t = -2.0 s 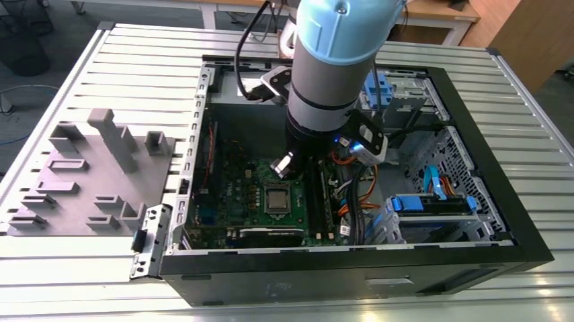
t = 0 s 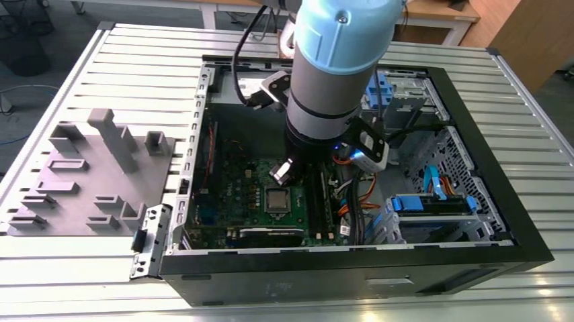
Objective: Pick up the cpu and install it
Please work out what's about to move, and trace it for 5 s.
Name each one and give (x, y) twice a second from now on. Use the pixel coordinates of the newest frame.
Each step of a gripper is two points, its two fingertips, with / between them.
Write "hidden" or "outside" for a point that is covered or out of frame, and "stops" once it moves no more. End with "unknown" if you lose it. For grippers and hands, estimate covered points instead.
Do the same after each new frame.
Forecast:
gripper: (305, 183)/(304, 184) (301, 185)/(301, 185) (293, 186)/(293, 187) (290, 188)/(289, 188) (289, 192)/(289, 192) stops

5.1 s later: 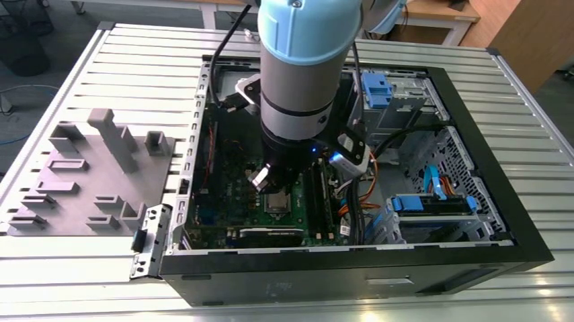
gripper: (289, 193)/(288, 193) (289, 192)/(289, 192) (289, 191)/(289, 191) (289, 190)/(289, 190) (289, 189)/(289, 189) (289, 188)/(289, 188) (289, 187)/(289, 187) (290, 185)/(290, 185) (291, 184)/(291, 184) stops

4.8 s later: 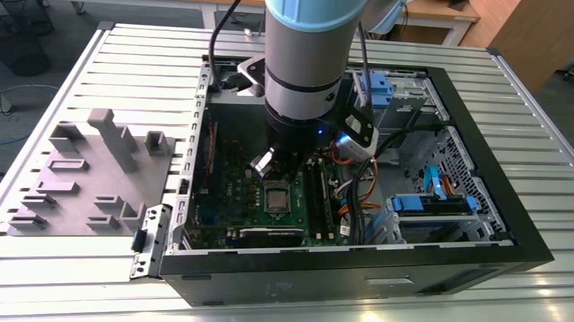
gripper: (292, 181)/(291, 181) (292, 179)/(292, 179) (294, 178)/(294, 178) (299, 176)/(299, 177) (307, 175)/(307, 175) (310, 170)/(310, 170) (311, 164)/(311, 165) (311, 159)/(311, 159) (310, 159)/(310, 159) stops

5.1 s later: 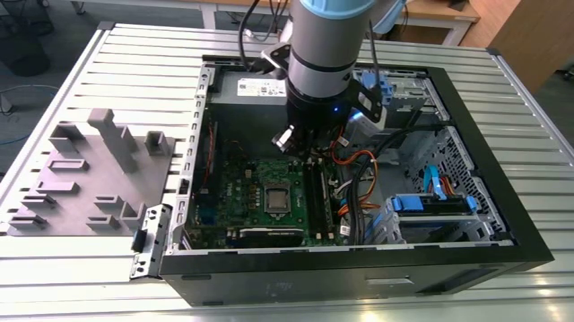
gripper: (306, 159)/(305, 159) (304, 160)/(304, 160) (302, 160)/(302, 160) (302, 161)/(302, 161) (302, 162)/(301, 162) (301, 165)/(301, 165) (301, 168)/(301, 168) (301, 172)/(301, 172) (302, 176)/(301, 176) stops

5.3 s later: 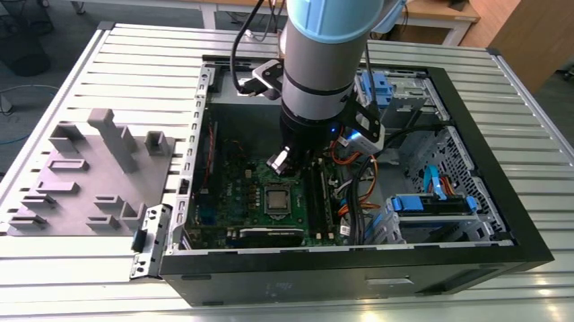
gripper: (302, 177)/(301, 177) (301, 177)/(301, 178) (300, 179)/(300, 179) (299, 182)/(299, 183) (298, 187)/(298, 188) (298, 190)/(298, 190) (297, 190)/(297, 190) stops

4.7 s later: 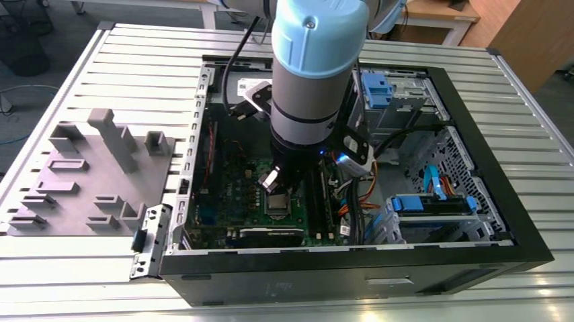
gripper: (294, 193)/(294, 193) (294, 193)/(294, 194) (294, 193)/(294, 194) (294, 193)/(294, 194) (294, 194)/(294, 195) (294, 197)/(294, 198) (294, 200)/(294, 200) (294, 202)/(294, 203) stops

